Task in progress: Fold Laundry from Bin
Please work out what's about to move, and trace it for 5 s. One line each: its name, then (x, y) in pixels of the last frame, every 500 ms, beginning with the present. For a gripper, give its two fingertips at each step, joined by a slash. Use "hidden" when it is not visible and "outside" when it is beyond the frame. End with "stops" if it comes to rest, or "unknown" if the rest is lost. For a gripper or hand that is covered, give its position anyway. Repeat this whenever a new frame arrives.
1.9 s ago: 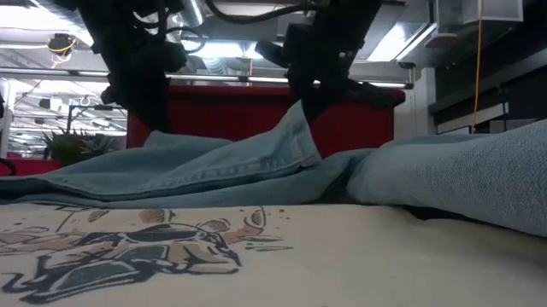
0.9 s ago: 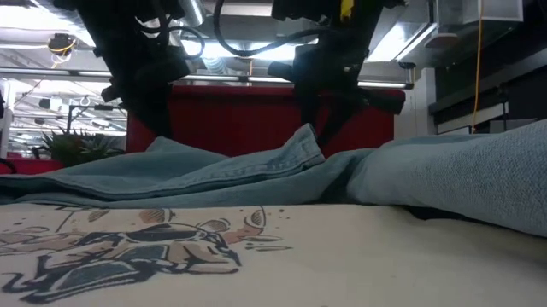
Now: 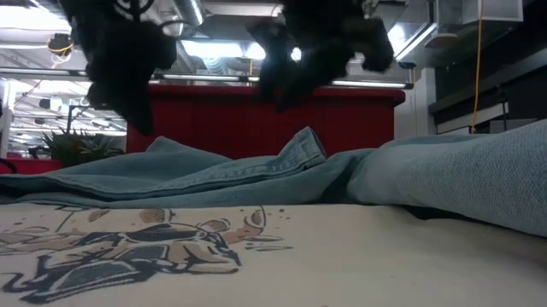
light blue denim jeans: (325, 177) (331, 179) (336, 181) (338, 182) (338, 183) (338, 182) (338, 182) (340, 182) stops
cream shirt with cartoon print: (244, 247) (253, 248) (263, 249) stops
robot's left gripper: (148, 138)/(151, 136) (122, 177)/(124, 177) (110, 166)/(111, 164) (63, 189)/(64, 189) (21, 202)/(20, 203) (89, 138)/(90, 135) (160, 133)/(163, 132) (144, 178)/(149, 178) (127, 187)/(131, 187) (159, 139)/(163, 137) (181, 141)/(185, 138)
robot's right gripper: (277, 107)/(259, 100) (340, 199)/(317, 189) (335, 170)/(312, 163) (332, 202)/(309, 193) (332, 210)/(308, 201) (328, 134)/(307, 129) (308, 148)/(290, 141) (322, 204)/(307, 195) (313, 192)/(299, 183) (310, 181)/(296, 173) (305, 179)/(293, 171)

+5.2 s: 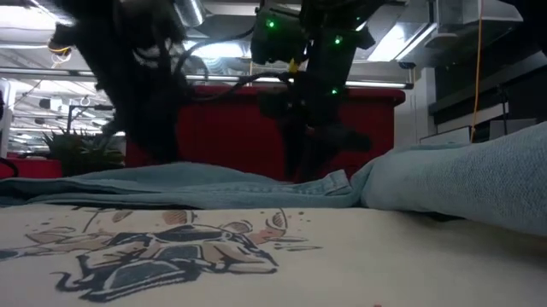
cream shirt with cartoon print: (262, 249) (257, 249) (253, 249) (252, 249) (251, 249) (184, 250) (184, 250) (184, 250) (184, 250) (183, 250) (169, 248)
robot's left gripper: (174, 169)/(178, 169) (158, 203)/(162, 205) (150, 169)/(154, 169) (128, 169)/(131, 168) (96, 214)/(98, 216) (66, 190)/(66, 192) (65, 161)/(66, 161) (44, 163)/(50, 165) (39, 194)/(52, 196) (40, 203)/(51, 203) (34, 168)/(35, 168)
robot's right gripper: (300, 185)/(289, 176) (307, 208)/(296, 198) (301, 177)/(288, 168) (285, 181)/(269, 170) (277, 214)/(260, 200) (235, 191)/(222, 176) (281, 113)/(261, 102) (368, 24)/(349, 13) (429, 61)/(412, 54) (442, 105)/(424, 97) (449, 115)/(428, 108)

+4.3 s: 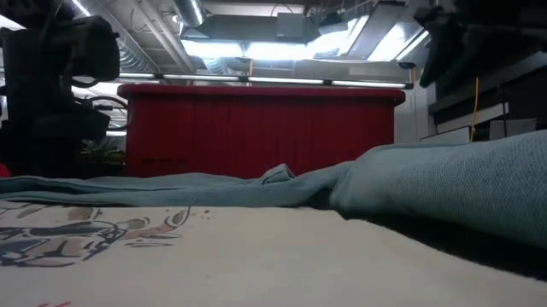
light blue denim jeans: (344, 187) (343, 187) (325, 177) (349, 164) (373, 154) (402, 149) (419, 149) (423, 154) (422, 161) (421, 168) (421, 175)
cream shirt with cartoon print: (184, 250) (182, 249) (150, 246) (145, 244) stops
robot's left gripper: (31, 207)/(47, 209) (40, 190)/(41, 190) (30, 128)/(30, 128) (166, 40)/(166, 40) outside (389, 13)/(389, 13) (466, 22)/(467, 21) (454, 61)/(455, 59) (447, 63)/(448, 62) (438, 70)/(448, 58) (431, 29)/(451, 15)
robot's right gripper: (444, 90)/(425, 83) (451, 116)/(429, 109) (443, 109)/(423, 103) (432, 54)/(412, 52) (437, 9)/(419, 8) (439, 7)/(422, 5) (464, 21)/(442, 18) (487, 30)/(461, 28) (470, 26)/(449, 20) (466, 22)/(446, 17) (485, 20)/(462, 20)

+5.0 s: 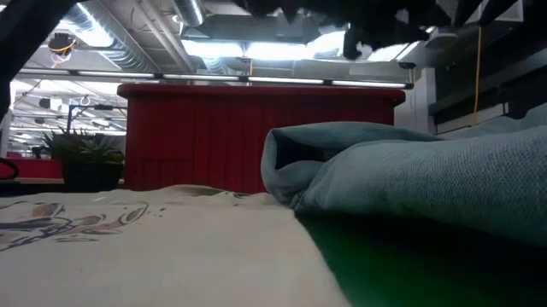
light blue denim jeans: (421, 175) (421, 175) (421, 177) (441, 184) (438, 182) (306, 159) (273, 153) stops
cream shirt with cartoon print: (141, 242) (141, 242) (141, 242) (141, 242) (129, 239) hidden hidden hidden hidden hidden hidden
robot's left gripper: (431, 29)/(451, 15) (359, 59)/(371, 50) (348, 113)/(360, 110) (337, 137)/(348, 138) (301, 208)/(306, 218) (236, 197)/(233, 202) (263, 118)/(264, 119) (316, 123)/(321, 123) (311, 178)/(316, 181) (302, 191)/(306, 195) (320, 154)/(325, 155)
robot's right gripper: (485, 20)/(462, 20) (489, 52)/(474, 58) outside/(520, 148) outside outside (545, 153)/(511, 154) (459, 92)/(442, 87) (462, 141)/(447, 133) (466, 190)/(452, 180) (470, 187)/(458, 177) (433, 141)/(422, 135)

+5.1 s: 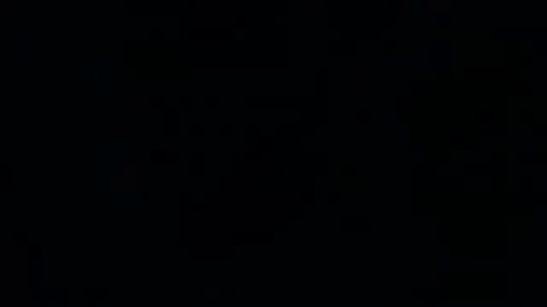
light blue denim jeans: (273, 153) (273, 153) (273, 153) (273, 153) (273, 153) (364, 164) (384, 167) (384, 167) (380, 170) stops
robot's left gripper: (316, 145)/(321, 147) (288, 159)/(292, 162) (275, 198)/(279, 202) (287, 181)/(292, 185) (303, 142)/(308, 144) (304, 139)/(309, 141) (305, 139)/(310, 141) (312, 134)/(318, 136) (331, 170)/(338, 172) (328, 173)/(335, 176) (327, 77)/(333, 72)
robot's right gripper: (424, 137)/(413, 132) (415, 139)/(404, 136) (453, 198)/(442, 189) (435, 152)/(425, 145) (402, 129)/(392, 128) (440, 204)/(431, 194) (440, 180)/(429, 172) (389, 141)/(385, 135) (417, 185)/(411, 176) (425, 177)/(417, 168) (431, 105)/(413, 105)

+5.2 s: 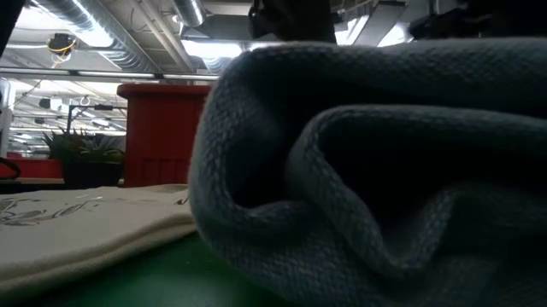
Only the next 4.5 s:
light blue denim jeans: (379, 171) (379, 171) (379, 171) (379, 171) (379, 171) (379, 171) (382, 171) (388, 172) (396, 172) (333, 172)
robot's left gripper: (327, 64)/(332, 57) (328, 70)/(335, 65) (331, 97)/(346, 85) (325, 85)/(338, 63) (325, 84)/(338, 62) (326, 85)/(339, 64) (326, 84)/(339, 63) (326, 84)/(339, 63) (326, 84)/(339, 63) (309, 67)/(322, 33)
robot's right gripper: (482, 74)/(448, 79) (496, 60)/(463, 66) outside/(504, 62) outside outside outside outside outside outside outside

